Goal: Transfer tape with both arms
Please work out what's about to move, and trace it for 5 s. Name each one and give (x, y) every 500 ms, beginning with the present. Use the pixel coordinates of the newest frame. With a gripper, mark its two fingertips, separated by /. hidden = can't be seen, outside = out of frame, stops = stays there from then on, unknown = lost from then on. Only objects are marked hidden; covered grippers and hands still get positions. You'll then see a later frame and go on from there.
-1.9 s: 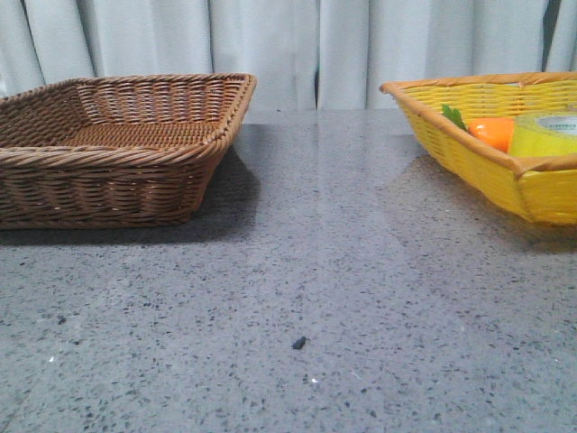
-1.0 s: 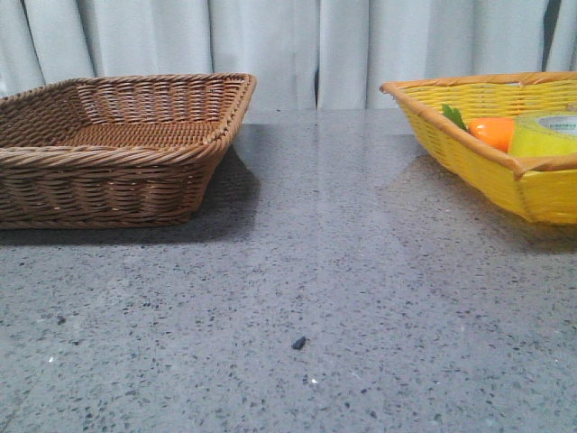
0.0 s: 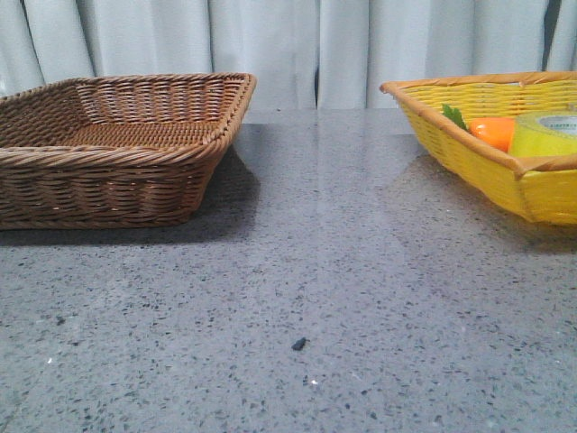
yellow tape roll: (575, 155) (575, 155) (575, 155) (575, 155) (575, 155) (575, 155) (575, 151) (572, 63) (427, 27) (358, 139) (353, 155)
robot's right gripper: outside outside outside outside (535, 182)/(575, 181) (543, 195)/(560, 195) (544, 191)/(560, 190) (528, 92)/(541, 92) (362, 74)/(374, 75) (311, 171)/(323, 169) (307, 212)/(319, 209)

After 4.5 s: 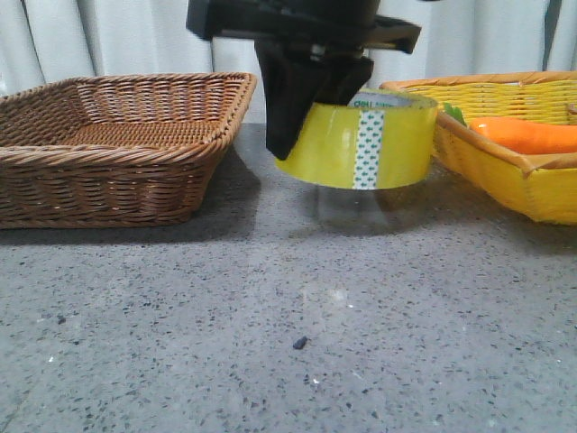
yellow tape roll: (358, 139) (353, 155) (349, 170) (346, 180) (346, 180) (346, 180) (346, 180) (339, 180) (330, 170) (335, 118) (198, 0)
robot's left gripper: outside outside outside outside outside outside (362, 111)/(422, 124) (373, 192)/(428, 215) (391, 206)/(412, 216) (398, 146)/(416, 152) (264, 7)/(280, 11)
robot's right gripper: (311, 171)/(323, 169) (307, 212)/(319, 209) (300, 195)/(322, 189) (341, 12)/(353, 13) outside stops

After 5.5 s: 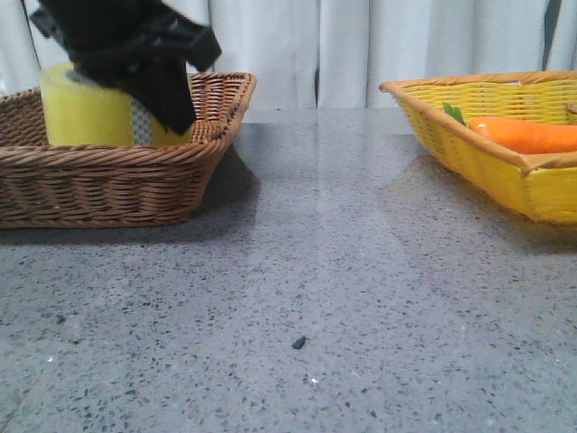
yellow tape roll: (117, 110) (118, 129) (118, 147) stops
robot's left gripper: (193, 142)/(208, 146) (187, 156)/(219, 164) outside outside outside outside outside stops

